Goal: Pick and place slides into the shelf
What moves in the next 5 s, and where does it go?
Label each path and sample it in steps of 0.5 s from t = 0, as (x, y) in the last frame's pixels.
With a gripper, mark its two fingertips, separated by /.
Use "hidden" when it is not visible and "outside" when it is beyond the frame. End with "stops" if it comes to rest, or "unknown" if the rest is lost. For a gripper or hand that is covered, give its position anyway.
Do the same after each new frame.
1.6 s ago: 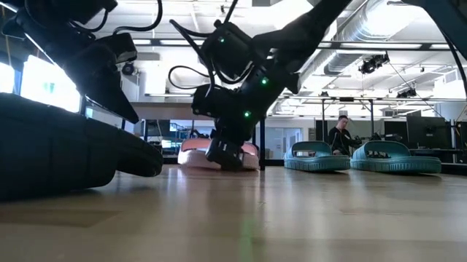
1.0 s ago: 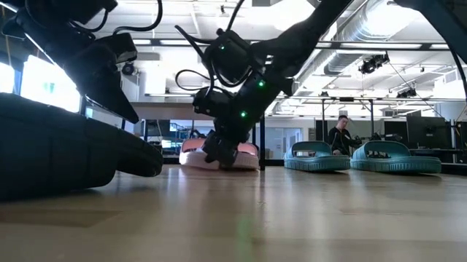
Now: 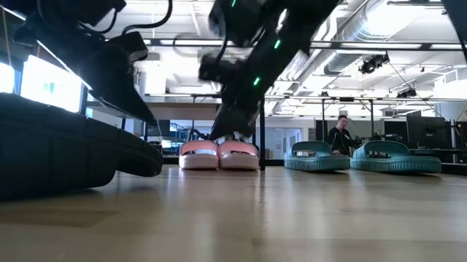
robot's left gripper: (155, 117)/(156, 116) (180, 141)/(182, 143) (191, 157)/(193, 160) (187, 156)/(190, 159) (190, 153)/(193, 156) (189, 140)/(191, 142) (185, 141)/(186, 144) stops
robot's right gripper: (213, 135)/(215, 128) (263, 124)/(263, 124) (282, 137)/(282, 137) (272, 151)/(272, 151) (263, 146)/(263, 146) (253, 153)/(253, 153) (252, 154)/(252, 154) (251, 154)/(251, 154) (253, 155)/(253, 155) (250, 157)/(250, 157) (251, 170)/(251, 170)

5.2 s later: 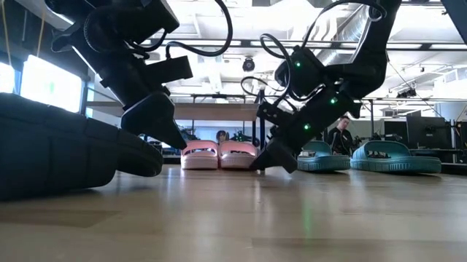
black slide sandal: (62, 144) (62, 144) (62, 144) (62, 144) (62, 144) (62, 144) (62, 144) (62, 144) (62, 144) (65, 141) (70, 137)
robot's left gripper: (185, 141)/(186, 144) (185, 141)/(186, 144) (185, 140)/(186, 143) (149, 37)/(143, 29) outside outside outside outside outside outside outside
robot's right gripper: (250, 168)/(250, 168) (251, 167)/(251, 167) (250, 170)/(250, 170) (245, 135)/(245, 135) (270, 81)/(270, 81) (296, 60)/(295, 60) (294, 69)/(294, 69) (294, 70)/(294, 70) (292, 73)/(292, 73) stops

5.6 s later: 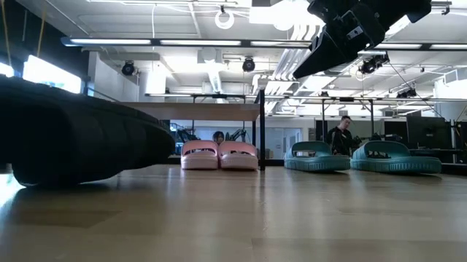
black slide sandal: (77, 131) (108, 90) (139, 49) (166, 15) (177, 8) (187, 3) (190, 2) (193, 1) (196, 1) (208, 2) (226, 2)
robot's right gripper: (294, 76)/(294, 76) (295, 76)/(295, 76) (302, 84)/(302, 84) (325, 100)/(325, 100) (291, 27)/(290, 29) outside/(261, 21) (244, 6)/(237, 34) outside/(235, 18) outside outside outside

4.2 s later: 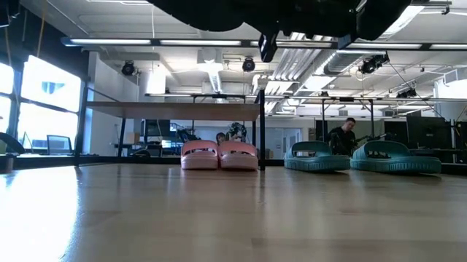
black slide sandal: (197, 1) (215, 2) (234, 2) (252, 3) (246, 4) (240, 5) (235, 7) (227, 9) (220, 9) (203, 24) (178, 49)
robot's left gripper: outside outside outside outside outside/(129, 8) outside/(143, 19) outside/(163, 19) outside/(170, 3) outside outside outside
robot's right gripper: (232, 1)/(232, 2) outside outside (328, 12)/(328, 13) (321, 14)/(321, 15) (312, 19)/(312, 19) (310, 19)/(310, 20) (309, 18)/(309, 25) (314, 11)/(313, 41) (339, 24)/(339, 50) (356, 4)/(353, 33)

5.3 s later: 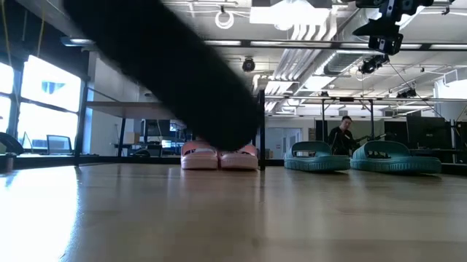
black slide sandal: (162, 64) (114, 104) (105, 129) (122, 143) (136, 151) (140, 151) (140, 152) stops
robot's left gripper: outside (60, 58)/(56, 62) (99, 127)/(97, 132) (122, 147)/(120, 153) (137, 143)/(135, 149) (125, 137)/(121, 149) (115, 127)/(109, 139) (73, 107)/(58, 102) outside outside outside
robot's right gripper: (358, 4)/(354, 32) (354, 9)/(351, 36) (352, 12)/(348, 38) (353, 13)/(349, 39) (353, 13)/(349, 39) (353, 14)/(349, 39) (354, 14)/(350, 40) (354, 14)/(350, 40) (354, 16)/(349, 41) (351, 21)/(346, 44) (351, 21)/(346, 44)

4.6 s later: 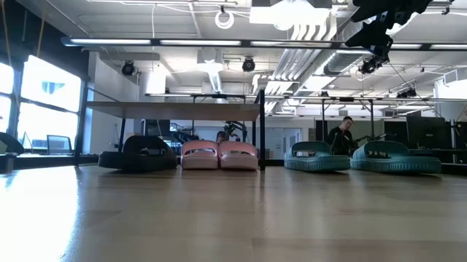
black slide sandal: hidden hidden hidden (4, 141) (26, 103) (26, 108) (33, 124) (41, 134) (60, 133) (70, 130) (67, 128)
robot's left gripper: outside outside outside outside (31, 73)/(31, 73) (49, 98)/(49, 98) (58, 108)/(58, 108) (68, 127)/(68, 127) (100, 117)/(100, 117) (109, 127)/(109, 127) (98, 115)/(98, 115)

